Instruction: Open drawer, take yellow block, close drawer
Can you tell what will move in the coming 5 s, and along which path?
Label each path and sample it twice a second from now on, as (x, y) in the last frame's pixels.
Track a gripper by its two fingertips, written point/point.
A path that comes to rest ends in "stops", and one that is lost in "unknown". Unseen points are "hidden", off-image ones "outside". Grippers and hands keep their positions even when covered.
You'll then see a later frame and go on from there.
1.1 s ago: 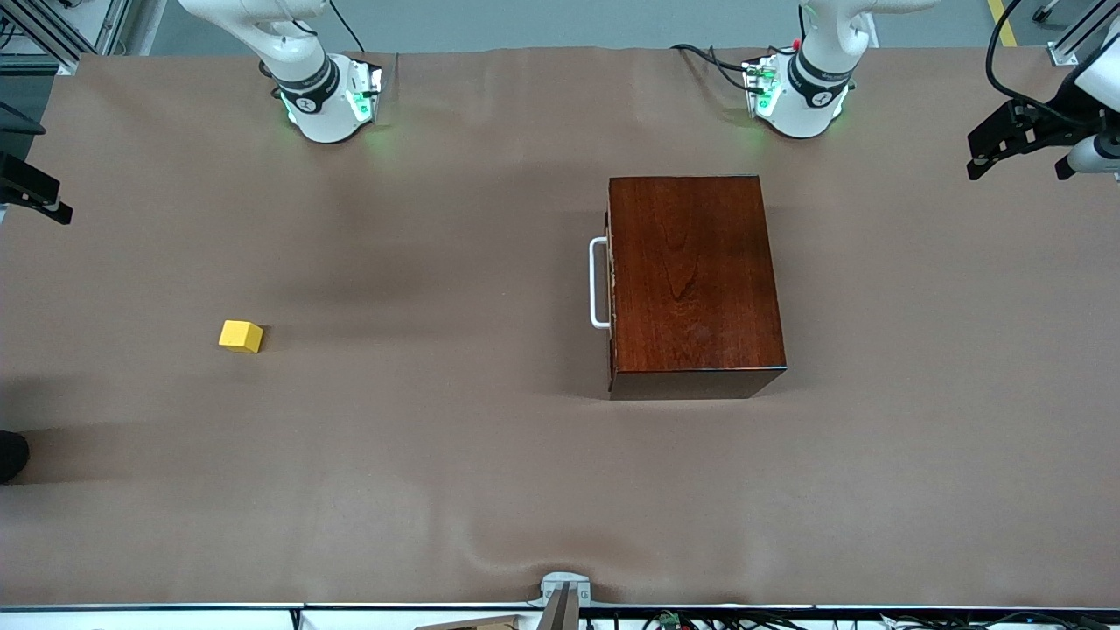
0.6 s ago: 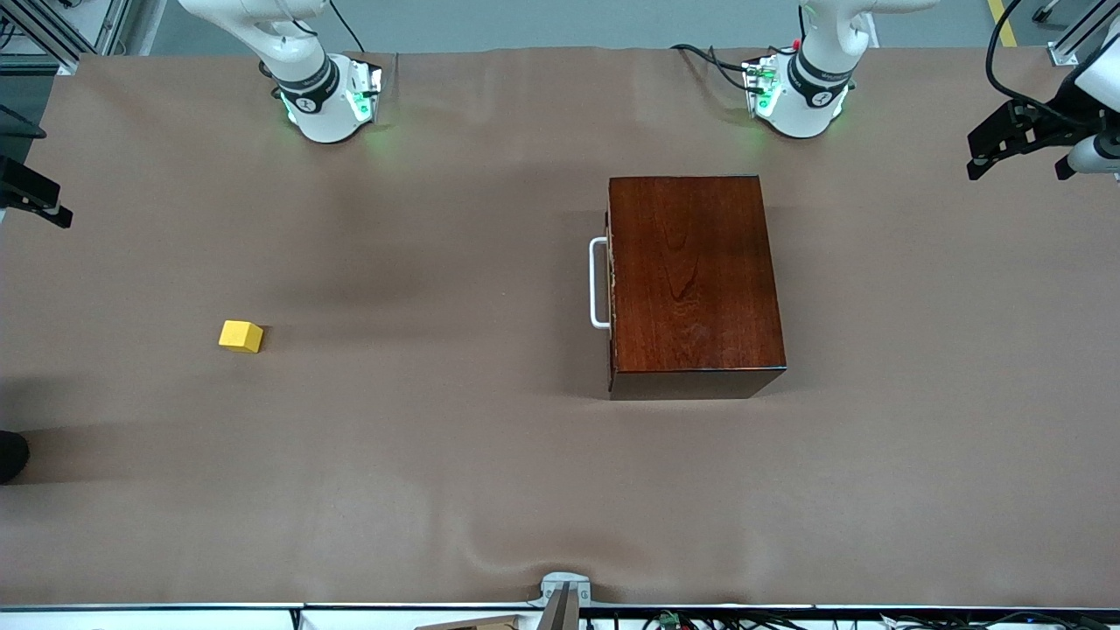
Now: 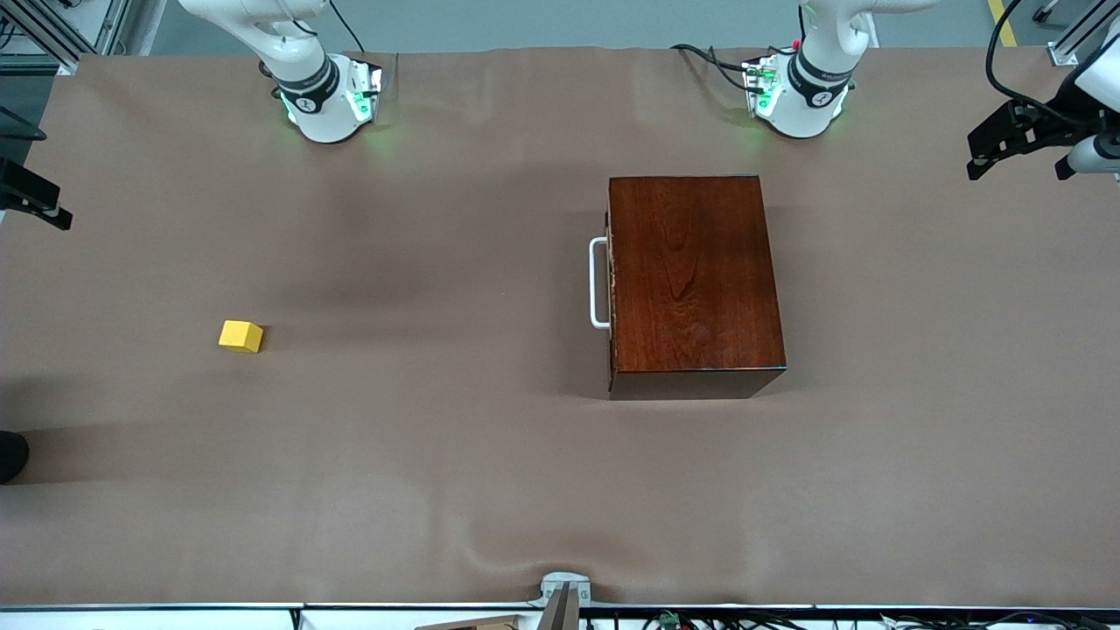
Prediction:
robot's right gripper: outside/(66, 223) outside/(65, 223) outside/(42, 220) outside/(52, 217) outside/(62, 217) stops

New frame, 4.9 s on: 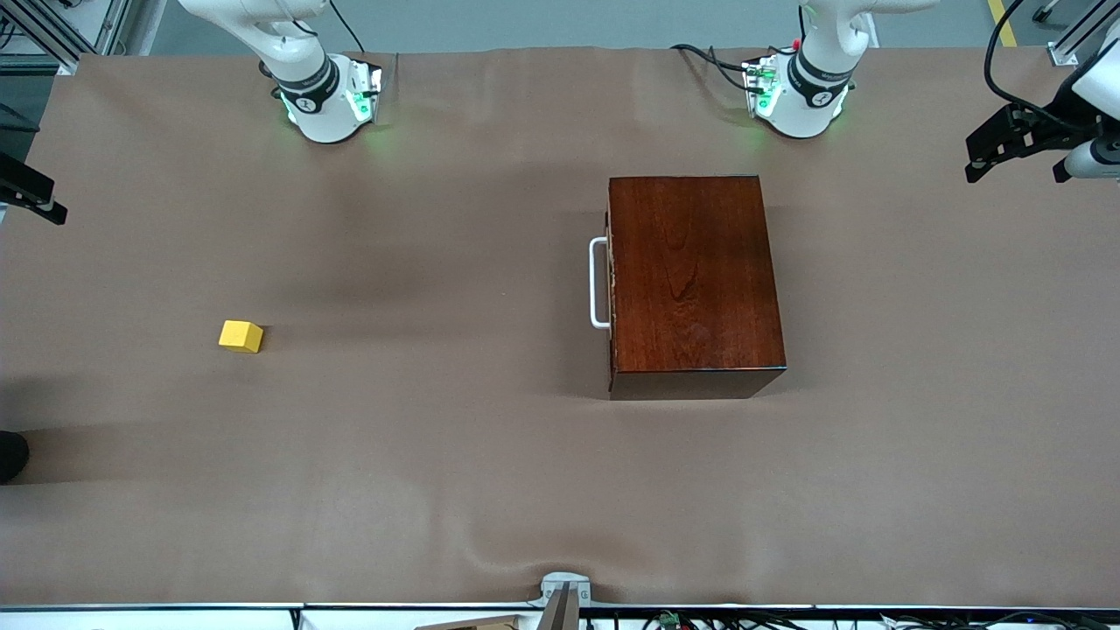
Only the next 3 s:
robot's left gripper: (972, 176)/(1054, 176) (972, 176)/(1054, 176) (970, 180)/(1051, 179) (945, 181)/(1025, 182) (956, 181)/(1037, 181) (965, 174)/(1048, 174) (849, 201)/(926, 202)

